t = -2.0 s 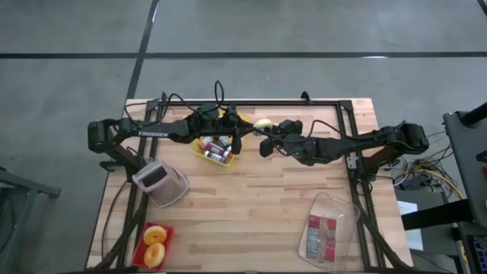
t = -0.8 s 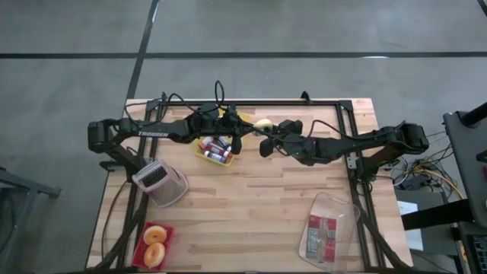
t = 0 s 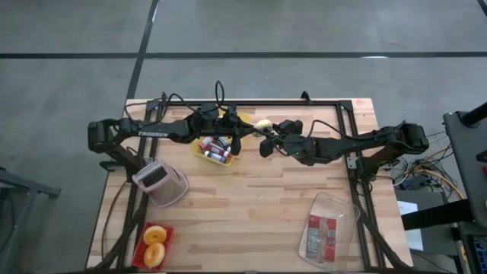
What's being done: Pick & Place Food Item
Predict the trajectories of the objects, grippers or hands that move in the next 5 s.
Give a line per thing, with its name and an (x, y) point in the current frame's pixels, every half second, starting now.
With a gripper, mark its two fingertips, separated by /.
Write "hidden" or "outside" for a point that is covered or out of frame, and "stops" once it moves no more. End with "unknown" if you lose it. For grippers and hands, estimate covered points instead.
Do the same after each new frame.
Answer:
green iced donut: (263, 128) (263, 128) (262, 130) (260, 131) (250, 142) (236, 157) (221, 190) (199, 223) (178, 237) (159, 238) (152, 240)
robot's left gripper: (257, 129)/(257, 130) (257, 129)/(257, 130) (256, 129)/(257, 131) (255, 131)/(255, 133) (247, 140)/(247, 141) (231, 154)/(230, 156) (216, 185)/(216, 186) (194, 228)/(193, 229) (176, 233)/(175, 234) (162, 230)/(162, 231) (149, 237)/(149, 237)
robot's right gripper: (263, 128)/(269, 124) (262, 129)/(270, 124) (261, 130)/(269, 126) (274, 138)/(282, 134) (279, 143)/(287, 138) stops

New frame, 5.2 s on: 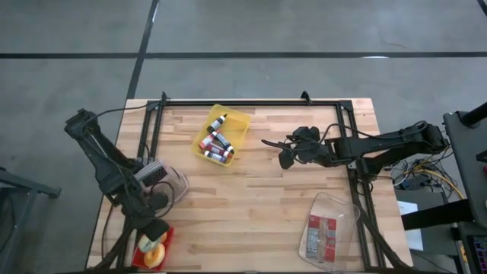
green iced donut: (151, 241) (150, 242) (151, 242) (157, 239) (165, 235) (174, 230) (179, 228) (176, 228) (173, 228) stops
red basket: (153, 246) (153, 246) (153, 246) (156, 245) (165, 241) (175, 235) stops
plain golden donut: (155, 236) (155, 236) (156, 236) (159, 235) (167, 231) (177, 225) stops
plain golden donut: (154, 255) (154, 255) (155, 255) (158, 254) (166, 250) (178, 243) stops
robot's left gripper: (153, 234)/(154, 235) (156, 233)/(157, 234) (156, 234)/(157, 235) (162, 236)/(162, 237) (169, 232)/(169, 233) (176, 226)/(176, 227) (180, 227)/(181, 228) (176, 226)/(177, 228) stops

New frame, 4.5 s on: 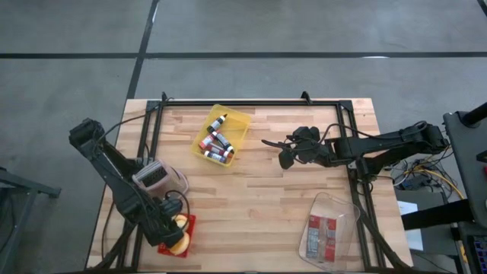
robot's left gripper: (174, 225)/(176, 229) (174, 225)/(176, 229) (172, 222)/(178, 232) (171, 221)/(179, 232) (171, 223)/(179, 234) (172, 222)/(179, 234) (181, 213)/(186, 227) (195, 192)/(199, 209) (212, 176)/(216, 194) (231, 175)/(231, 193) (245, 152)/(244, 166)

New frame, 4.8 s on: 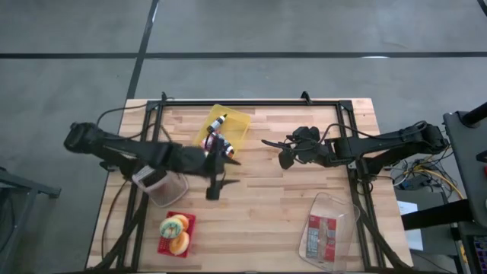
robot's left gripper: (241, 166)/(240, 181) (243, 131)/(243, 143) (240, 123)/(240, 135) (224, 118)/(225, 131) (206, 126)/(208, 138) (195, 128)/(198, 139) (192, 129)/(195, 139) (185, 131)/(188, 143) (182, 127)/(187, 138) (178, 119)/(184, 128) (179, 120)/(185, 129)

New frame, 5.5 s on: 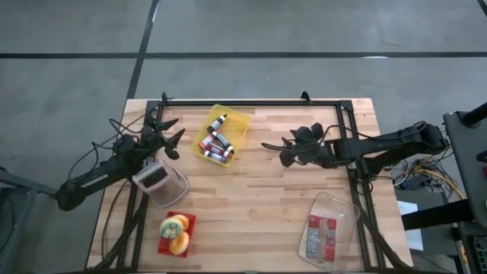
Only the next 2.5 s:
robot's right gripper: (282, 139)/(290, 132) (292, 142)/(298, 135) (309, 139)/(312, 133) (314, 141)/(317, 134) (314, 144)/(317, 136) (311, 146)/(315, 137)

